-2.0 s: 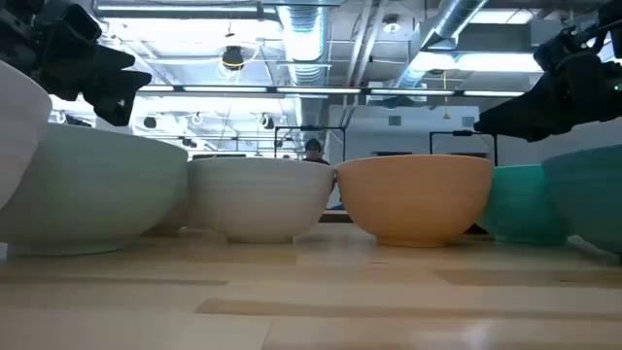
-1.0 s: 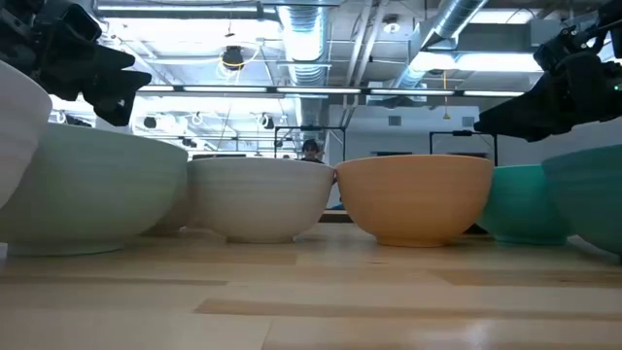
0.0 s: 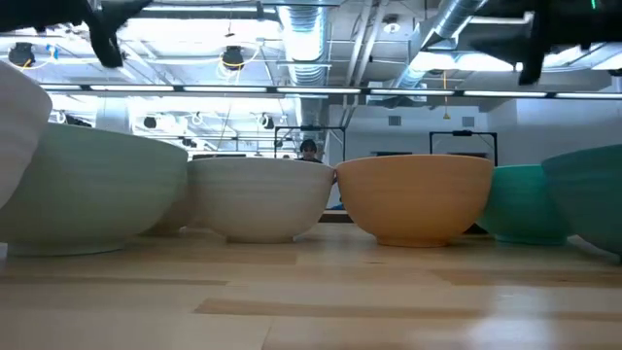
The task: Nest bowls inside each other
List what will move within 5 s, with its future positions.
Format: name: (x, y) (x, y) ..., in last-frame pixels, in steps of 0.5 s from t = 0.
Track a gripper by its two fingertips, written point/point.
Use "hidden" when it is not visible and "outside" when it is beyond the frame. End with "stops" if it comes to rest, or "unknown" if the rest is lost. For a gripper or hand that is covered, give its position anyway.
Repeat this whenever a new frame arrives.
orange bowl: (414, 198) (414, 198) (414, 198) (414, 198) (414, 198) (414, 198) (413, 198) (385, 157) (332, 106) (294, 135) (256, 164)
off-white bowl: (260, 198) (260, 198) (260, 198) (260, 198) (260, 198) (260, 198) (260, 198) (248, 198) (229, 198) stops
pale green bowl: (76, 188) (76, 188) (76, 188) (76, 188) (76, 188) (76, 188) (76, 188) (68, 188) (56, 188) stops
robot's left gripper: outside outside (259, 14)/outside (259, 12)/outside (246, 18)/(243, 6) (229, 36)/(226, 26) (231, 38)/(227, 29) (230, 55)/(227, 48) (217, 53)/(214, 48) (181, 38)/(180, 31) (174, 57)/(172, 51)
robot's right gripper: (465, 15)/(466, 46) (433, 5)/(446, 35) outside/(414, 25) outside/(405, 38) (443, 130)/(452, 147) (420, 176)/(428, 185) (412, 204)/(420, 208) (388, 177)/(389, 178) (320, 102)/(321, 102) (269, 131)/(270, 132) (264, 157)/(268, 160)

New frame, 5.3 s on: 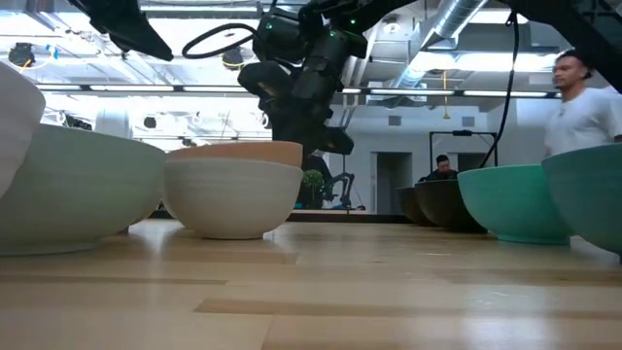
orange bowl: (233, 181) (230, 180) (229, 180) (228, 180) (227, 180) (227, 180) (227, 180) (227, 180) (248, 180) (296, 180) (341, 180)
off-white bowl: (231, 197) (229, 198) (228, 198) (227, 198) (226, 198) (226, 198) (226, 198) (226, 198) (247, 198) (295, 199) (340, 199)
robot's left gripper: (174, 59)/(172, 54) (178, 54)/(176, 50) (176, 55)/(175, 50) (179, 57)/(179, 52) (191, 76)/(191, 71) (167, 103)/(164, 98) (182, 149)/(173, 149) (187, 174)/(176, 174) (200, 171)/(199, 171) (261, 175)/(261, 175) (248, 131)/(247, 131)
robot's right gripper: (273, 168)/(283, 174) (265, 158)/(286, 172) (270, 152)/(293, 164) (260, 111)/(266, 118) (261, 113)/(262, 113) (271, 103)/(273, 105) (312, 55)/(315, 59) (322, 60)/(326, 63) (327, 63)/(329, 65) (354, 50)/(356, 51) (378, 47)/(384, 50)

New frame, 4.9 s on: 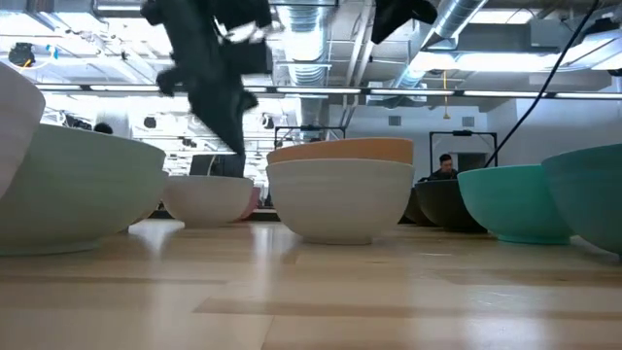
dark pink bowl: (228, 203) (228, 203) (228, 203) (228, 203) (228, 203) (228, 203) (227, 200) (224, 194) (261, 119) (306, 53) (337, 59)
robot's left gripper: (245, 152)/(244, 152) (235, 106)/(236, 107) (200, 136)/(192, 136) (203, 165)/(191, 167) (195, 171)/(183, 171) (199, 185)/(188, 188) (201, 193)/(192, 196) (204, 196)/(204, 196) (213, 155)/(213, 155) (269, 16)/(269, 16) (274, 65)/(274, 65)
robot's right gripper: (373, 42)/(377, 44) (392, 73)/(410, 77) (407, 81)/(425, 87) (406, 71)/(423, 80) (400, 69)/(417, 77) (400, 69)/(418, 77) (400, 68)/(418, 77) (399, 68)/(418, 78) (400, 68)/(418, 78) (406, 71)/(423, 83) (402, 63)/(419, 79)

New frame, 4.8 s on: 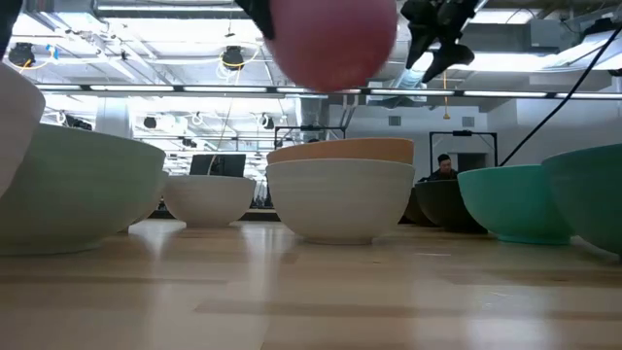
orange bowl: (341, 180) (341, 180) (341, 178) (332, 183) (324, 182) (337, 184) (332, 185) stops
off-white bowl: (340, 199) (340, 199) (340, 197) (331, 200) (324, 200) (337, 200) (332, 201) stops
dark pink bowl: (332, 37) (345, 91) (342, 139) (332, 148) (324, 149) (340, 137) (332, 145) (331, 162) stops
robot's left gripper: (273, 43)/(273, 43) (277, 97)/(277, 97) (272, 135)/(271, 135) (274, 133)/(268, 134) (260, 132)/(252, 133) (298, 121)/(295, 121) (290, 124)/(284, 125) (287, 119)/(276, 120) (310, 30)/(304, 27) (301, 53)/(298, 50) (282, 35)/(280, 31)
robot's right gripper: (406, 69)/(423, 83) (397, 42)/(414, 62) (400, 20)/(419, 43) (401, 19)/(421, 41) (405, 25)/(425, 45) (408, 29)/(429, 47) (411, 30)/(432, 48) (411, 31)/(433, 49) (414, 7)/(432, 32) (422, 73)/(445, 84) (404, 164)/(426, 168)

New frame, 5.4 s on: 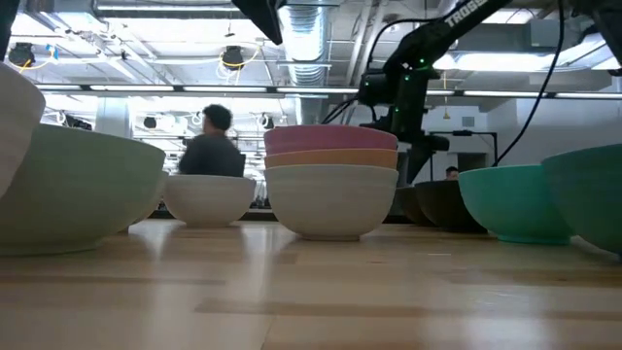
black bowl: (431, 206) (431, 206) (431, 206) (433, 205) (414, 174) (362, 99) (370, 52) (340, 83) (338, 101) (342, 125) (342, 125)
robot's left gripper: (279, 43)/(275, 41) (281, 47)/(277, 46) (285, 47)/(281, 45) (285, 47)/(281, 45) (281, 50)/(277, 48) (259, 57)/(256, 55) (229, 23)/(228, 21) outside outside stops
robot's right gripper: (384, 181)/(409, 183) (398, 188)/(424, 189) (397, 202)/(422, 203) (403, 203)/(410, 203) (392, 184)/(393, 184) (349, 87)/(350, 87) (378, 23)/(377, 25) (332, 52)/(333, 56) (320, 76)/(322, 79) (325, 97)/(328, 101) (321, 100)/(323, 102)

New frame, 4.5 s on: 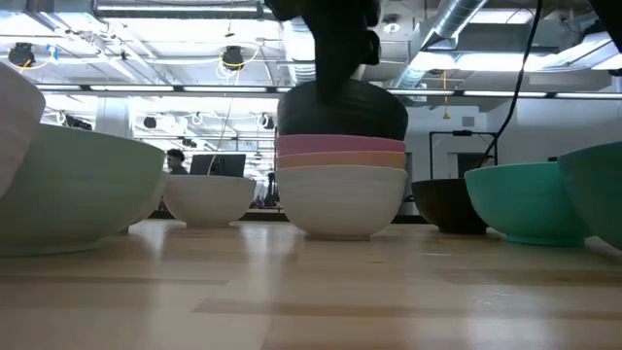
orange bowl: (341, 188) (340, 188) (340, 189) (343, 189) (353, 189) (363, 189) (367, 187) stops
off-white bowl: (341, 201) (340, 201) (340, 201) (343, 202) (353, 202) (363, 202) (367, 201) stops
dark pink bowl: (340, 172) (340, 174) (340, 174) (343, 174) (353, 175) (363, 175) (367, 174) stops
black bowl: (342, 125) (342, 125) (341, 129) (347, 128) (356, 141) (363, 149) (367, 146) stops
black bowl: (460, 204) (460, 204) (460, 204) (460, 204) (460, 204) (460, 204) (460, 204) (460, 204) (460, 204) (457, 200) (451, 191)
robot's right gripper: (325, 97)/(328, 101) (321, 100)/(323, 102) (315, 97)/(326, 104) (320, 92)/(324, 95) (323, 100)/(326, 102) (339, 128)/(344, 129) (311, 93)/(328, 99) (374, 64)/(395, 66) (430, 128)/(457, 130) (391, 160)/(419, 165) (402, 193)/(427, 193)

